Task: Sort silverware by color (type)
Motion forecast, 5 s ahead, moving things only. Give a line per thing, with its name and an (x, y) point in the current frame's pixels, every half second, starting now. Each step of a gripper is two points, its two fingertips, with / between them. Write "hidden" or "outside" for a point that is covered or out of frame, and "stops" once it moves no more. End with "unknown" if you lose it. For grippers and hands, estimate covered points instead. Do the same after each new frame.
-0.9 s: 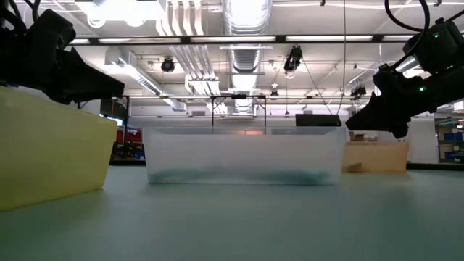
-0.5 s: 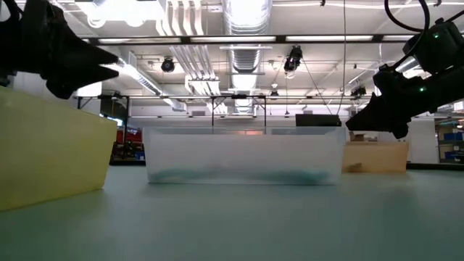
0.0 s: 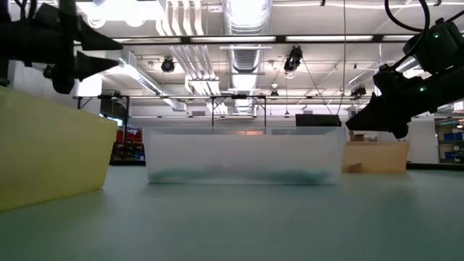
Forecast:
robot's left gripper: (118, 61)/(121, 46) (100, 74)/(111, 65) (76, 70)/(89, 61) (79, 71)/(91, 63) stops

